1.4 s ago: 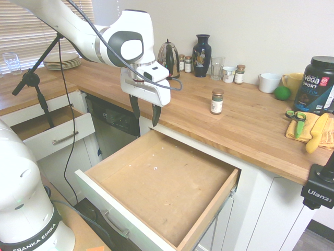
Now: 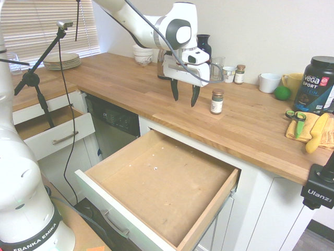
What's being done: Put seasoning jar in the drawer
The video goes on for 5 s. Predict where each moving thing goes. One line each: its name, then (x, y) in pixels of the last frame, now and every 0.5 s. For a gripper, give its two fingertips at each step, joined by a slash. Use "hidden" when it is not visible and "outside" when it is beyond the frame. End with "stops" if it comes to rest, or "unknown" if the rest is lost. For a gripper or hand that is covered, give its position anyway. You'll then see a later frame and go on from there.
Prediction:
seasoning jar with white label and copper lid: (217, 102) (217, 102) (217, 102) (217, 102) (217, 102) (217, 102) (218, 102) (217, 100) (211, 91) (195, 92) (175, 109)
gripper: (194, 104)/(179, 99) (205, 103)/(191, 97) (213, 103)/(199, 98) (221, 108)/(208, 102) (225, 111)/(211, 104) (224, 111)/(212, 105) (222, 110)/(214, 106) (220, 108)/(214, 105) (216, 98)/(210, 95) (201, 98)/(194, 96) (177, 120)/(170, 116)

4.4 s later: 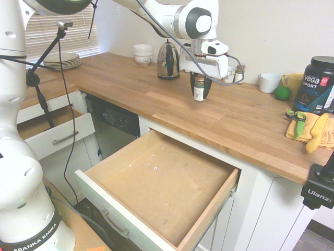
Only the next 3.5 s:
seasoning jar with white label and copper lid: (199, 88) (177, 106) (167, 123) (165, 140) (168, 158) (165, 164) (163, 168) (163, 169)
gripper: (204, 96)/(197, 94) (182, 114)/(175, 111) (171, 131)/(164, 127) (172, 147)/(165, 143) (172, 163)/(166, 159) (169, 170)/(162, 165) (167, 174)/(161, 169) (166, 174)/(160, 169)

